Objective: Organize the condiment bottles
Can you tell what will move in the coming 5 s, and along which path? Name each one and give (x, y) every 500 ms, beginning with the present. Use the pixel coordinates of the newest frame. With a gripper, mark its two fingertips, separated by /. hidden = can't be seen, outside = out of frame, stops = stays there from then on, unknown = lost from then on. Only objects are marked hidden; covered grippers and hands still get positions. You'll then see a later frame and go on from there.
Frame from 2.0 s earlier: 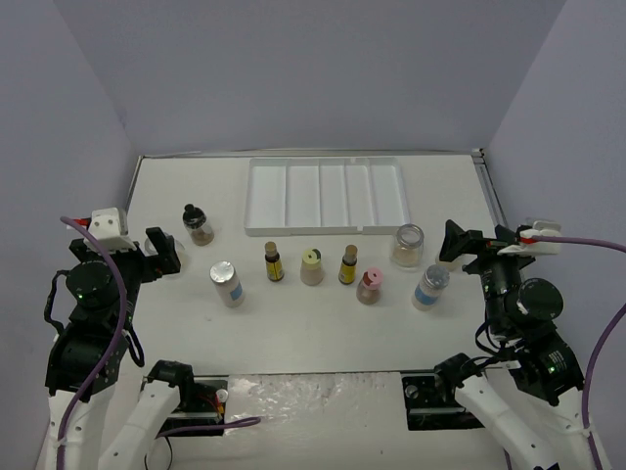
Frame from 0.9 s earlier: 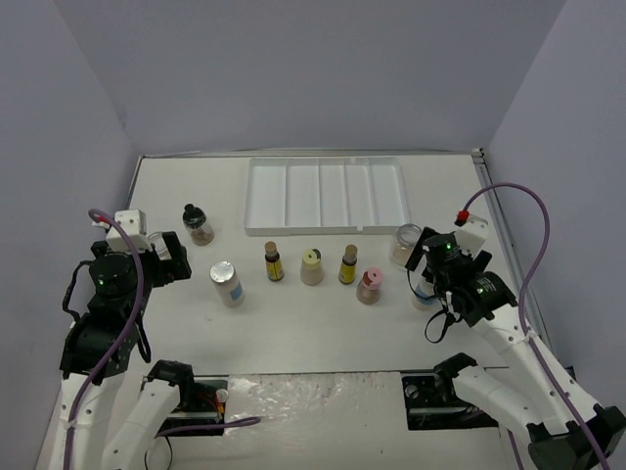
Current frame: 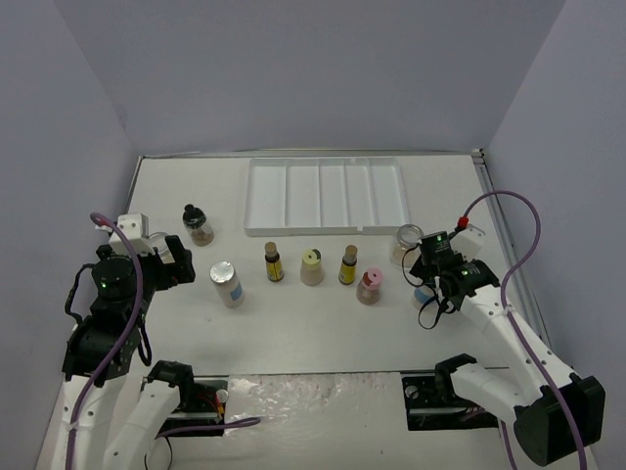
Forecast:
blue-label shaker with silver lid: (429, 288) (427, 263) (421, 195) (394, 154) (387, 158) (391, 162) stops
robot's left gripper: (151, 256)/(191, 251) (154, 256)/(194, 250) (158, 253)/(197, 248) (163, 259)/(201, 255) (161, 258)/(199, 254) (161, 258)/(200, 254) (165, 258)/(203, 254) (177, 269)/(213, 263) (196, 283)/(228, 278) (202, 290)/(232, 283) (207, 274)/(240, 269)
robot's right gripper: (422, 272)/(442, 284) (422, 257)/(441, 267) (413, 179)/(435, 185) (384, 136)/(403, 137) (377, 145)/(394, 146) (381, 150)/(398, 151) (374, 148)/(403, 150) (390, 130)/(425, 134) (356, 196)/(388, 195) (354, 212)/(384, 210) (353, 215)/(383, 212)

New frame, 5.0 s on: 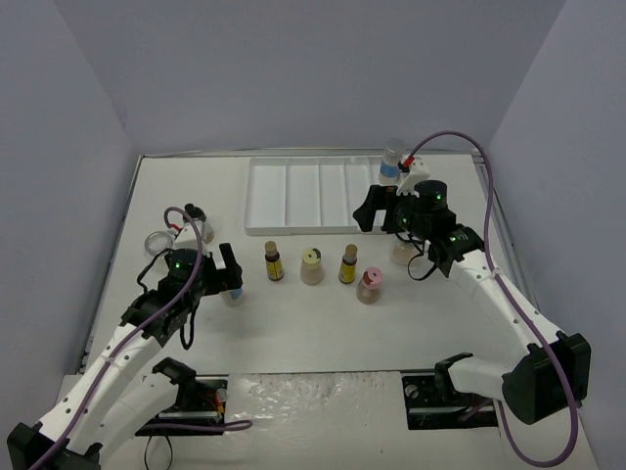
blue-label shaker with silver lid: (227, 284) (227, 284) (259, 283) (319, 290) (326, 291) (329, 292) (329, 292) (329, 292) (329, 292) (328, 288) (330, 214)
robot's left gripper: (207, 274)/(240, 269) (211, 280)/(238, 276) (242, 272)/(260, 275) (311, 279)/(327, 289) (327, 280)/(343, 291) (311, 264)/(342, 282) (207, 229)/(246, 230) (174, 256)/(214, 253) stops
robot's right gripper: (353, 215)/(383, 212) (353, 217)/(383, 215) (356, 222)/(385, 219) (367, 221)/(398, 218) (372, 224)/(405, 221) (371, 228)/(403, 224) (336, 262)/(364, 243) (314, 293)/(339, 269) (312, 297)/(335, 276) (316, 292)/(330, 279) (330, 193)/(350, 185)

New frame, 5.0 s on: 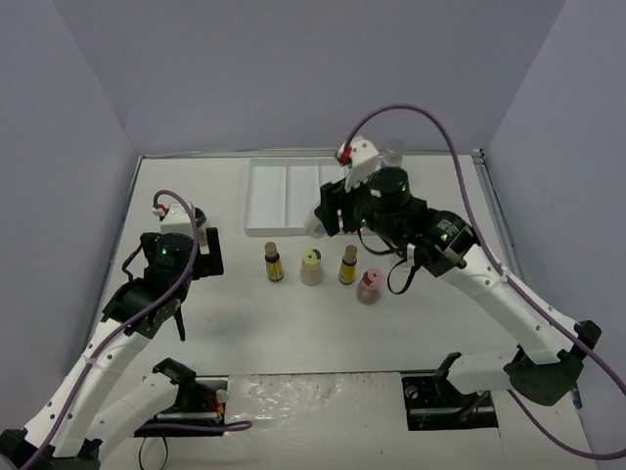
blue-label shaker with silver lid: (326, 216) (393, 177) (391, 182) stops
pink-capped spice jar: (370, 286) (370, 286) (370, 286) (370, 286) (370, 286) (370, 286) (370, 286) (370, 286) (372, 288) (381, 206) (366, 157)
robot's right gripper: (317, 211)/(336, 200) (384, 164)/(404, 164) (386, 169)/(403, 171) (380, 171)/(402, 172) (371, 169)/(405, 169) (370, 242)/(403, 239) (353, 272)/(384, 265) (352, 280)/(381, 275) (364, 281)/(377, 279) (374, 217)/(390, 215) (354, 146)/(368, 145)

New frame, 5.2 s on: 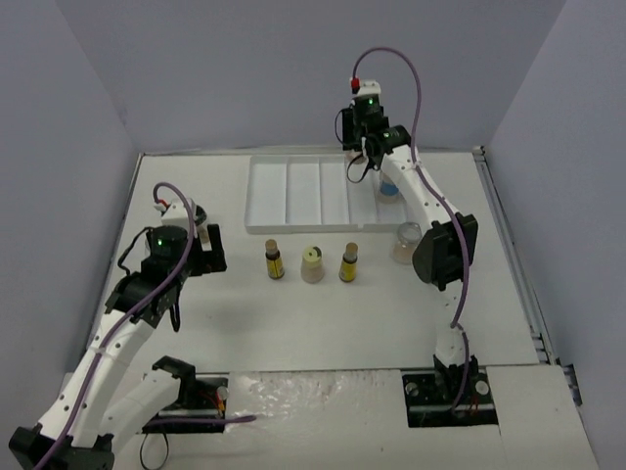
pink-capped spice jar: (357, 147) (359, 171) (360, 172) (360, 172) hidden (360, 172) (360, 172) (360, 172) hidden (360, 172) (360, 172)
yellow-capped spice jar: (311, 266) (311, 266) (311, 266) (311, 266) (311, 266) (311, 266) (311, 264) (327, 237) (361, 189) (361, 197) (361, 197)
robot's right gripper: (349, 143)/(363, 142) (351, 167)/(363, 166) (344, 169)/(366, 168) (332, 156)/(362, 149) (308, 243)/(330, 224) (297, 271)/(314, 248) (301, 270)/(309, 259) (310, 227)/(321, 218) (354, 185)/(368, 183) (353, 192)/(366, 190) (345, 182)/(373, 179)

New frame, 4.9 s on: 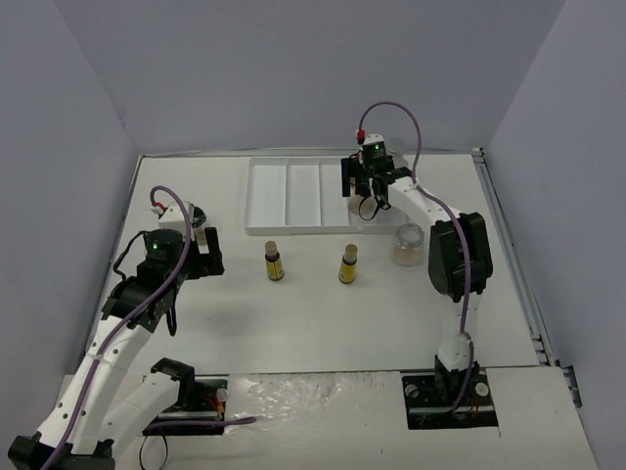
small yellow-label bottle: (348, 264) (348, 264) (348, 264) (349, 264) (331, 217) (329, 181) (334, 176) stops
robot's right gripper: (345, 190)/(371, 188) (328, 205)/(357, 195) (333, 255)/(359, 244) (341, 259)/(353, 254) (335, 231)/(342, 228) (323, 160)/(331, 159) (325, 167)/(332, 166) (319, 164)/(341, 158) (318, 163)/(346, 154) (280, 246)/(302, 224) (263, 269)/(280, 245)

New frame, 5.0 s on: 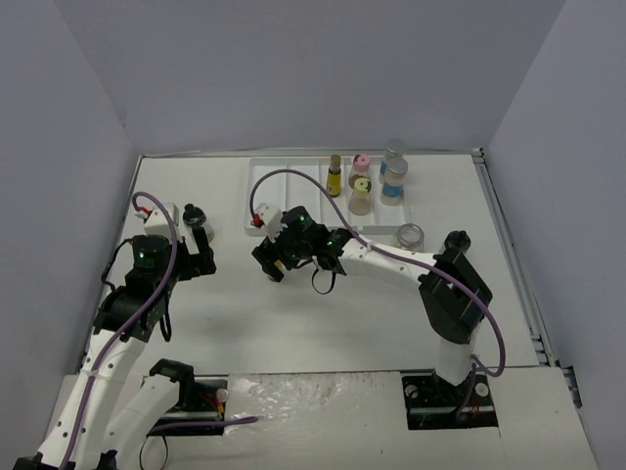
small yellow-label bottle: (273, 261) (273, 260) (303, 223) (318, 210) (334, 197) stops
wide clear glass jar: (407, 246) (407, 246) (407, 246) (407, 246) (407, 246) (407, 246) (407, 246) (407, 246) (407, 246) (407, 246) (385, 250)
robot's right gripper: (263, 271)/(279, 248) (265, 260)/(271, 252) (301, 215)/(309, 209) (332, 178)/(341, 176) (329, 189)/(337, 186) (322, 184)/(350, 177) (374, 198)/(410, 201) (394, 230)/(427, 236) (393, 231)/(422, 237) (395, 233)/(420, 238) (384, 240)/(406, 241)

